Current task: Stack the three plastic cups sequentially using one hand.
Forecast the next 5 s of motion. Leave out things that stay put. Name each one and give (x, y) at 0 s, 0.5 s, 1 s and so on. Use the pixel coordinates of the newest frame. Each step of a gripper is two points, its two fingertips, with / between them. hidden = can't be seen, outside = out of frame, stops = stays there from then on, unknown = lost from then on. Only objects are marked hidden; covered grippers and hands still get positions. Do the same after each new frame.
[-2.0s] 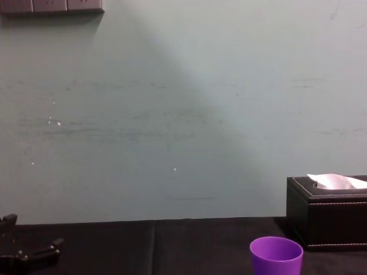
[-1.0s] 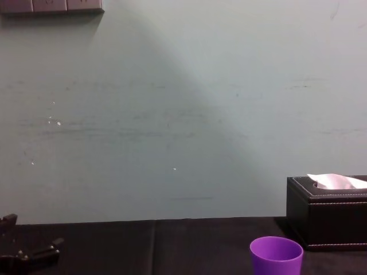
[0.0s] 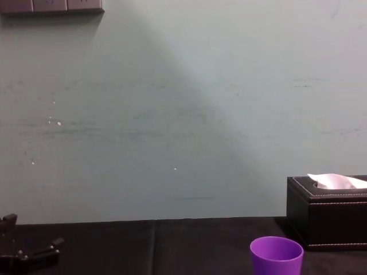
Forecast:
lime green plastic cup: hidden hidden hidden (318, 203) (289, 213) (278, 222) (277, 236) (277, 248) (276, 261) stops
right gripper: outside outside outside (294, 196)/(310, 182) (265, 208)/(283, 193) (255, 218)/(272, 202) (254, 233)/(272, 216) (254, 237)/(277, 216) (257, 234)/(287, 208) (282, 234)/(306, 207) (337, 273)/(352, 239)

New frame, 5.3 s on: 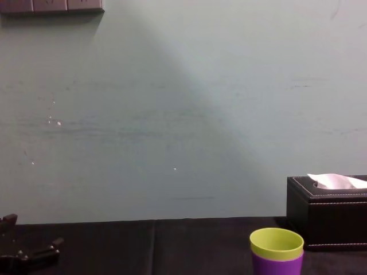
blue plastic cup: hidden hidden hidden hidden hidden hidden hidden (314, 274) (320, 236) (309, 189) (290, 191)
right gripper: outside outside outside outside outside outside outside outside (310, 207)/(325, 191) (293, 186)/(310, 174) (274, 188)/(292, 176)

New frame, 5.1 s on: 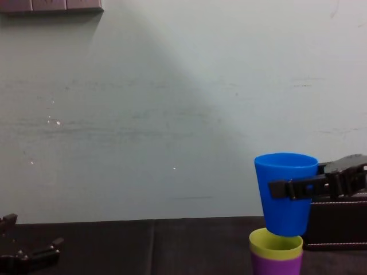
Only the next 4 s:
blue plastic cup: (286, 192) (280, 210) (280, 224) (280, 229) (279, 234) (278, 245) (277, 255) stops
right gripper: (271, 190)/(288, 178) (265, 206)/(283, 192) (265, 223)/(283, 207) (266, 228)/(284, 212) (271, 223)/(292, 206) (281, 216)/(307, 198) (291, 209)/(322, 191) (321, 228)/(341, 210) (352, 247)/(360, 228)

